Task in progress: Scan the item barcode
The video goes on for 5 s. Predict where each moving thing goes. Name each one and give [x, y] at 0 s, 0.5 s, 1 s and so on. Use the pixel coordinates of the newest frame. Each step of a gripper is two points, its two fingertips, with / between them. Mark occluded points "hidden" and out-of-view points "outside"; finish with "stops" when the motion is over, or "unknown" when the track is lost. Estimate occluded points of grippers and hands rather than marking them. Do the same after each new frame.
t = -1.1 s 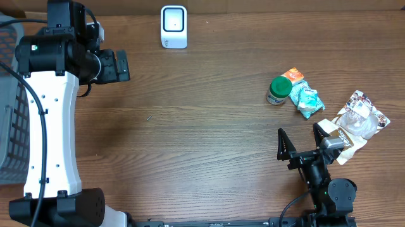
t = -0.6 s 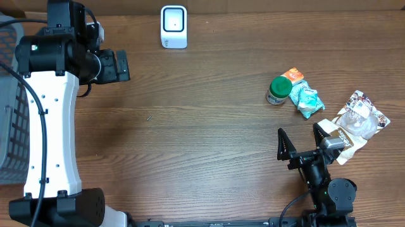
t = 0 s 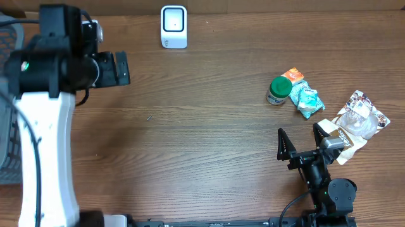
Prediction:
robot's left gripper: [89, 75]/[129, 70] [74, 88]/[119, 82] [89, 109]/[128, 107] [96, 127]/[134, 127] [101, 132]/[137, 133] stops

